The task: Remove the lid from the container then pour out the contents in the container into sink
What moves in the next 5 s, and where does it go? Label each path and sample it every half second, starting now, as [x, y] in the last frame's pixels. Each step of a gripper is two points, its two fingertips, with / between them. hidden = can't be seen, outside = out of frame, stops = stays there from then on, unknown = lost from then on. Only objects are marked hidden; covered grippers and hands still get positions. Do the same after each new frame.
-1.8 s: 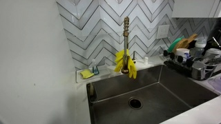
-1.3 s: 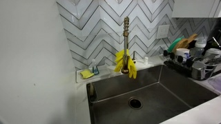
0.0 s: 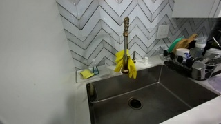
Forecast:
clear plastic container: [219, 85] [219, 85] [219, 85] [219, 85] [219, 85] [219, 85] [219, 85] [219, 85] [219, 85] [219, 83] [220, 78]

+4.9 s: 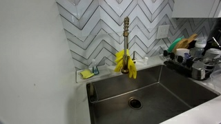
clear plastic container: [220, 81] [219, 72] [208, 66] [202, 66] [191, 57] [180, 50] [175, 46] [173, 42] [172, 38] [172, 32] [176, 26]
gripper: outside outside [208, 60]/[208, 60] [203, 60]/[203, 61] [188, 49]/[188, 50] [177, 41]/[177, 42] [174, 36]/[174, 37] [172, 32]/[172, 33] [172, 27]/[172, 28] [174, 20]/[174, 20] [178, 13]/[177, 13]

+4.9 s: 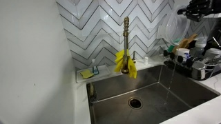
clear plastic container: [176, 25] [175, 32] [177, 44] [186, 52] [205, 58] [213, 60] [218, 62] hidden hidden hidden hidden
gripper: [177, 13]/[177, 14] [177, 19]/[177, 20] [178, 34]/[177, 34] [184, 44]/[184, 45] [202, 52]/[202, 53] outside outside outside outside outside outside

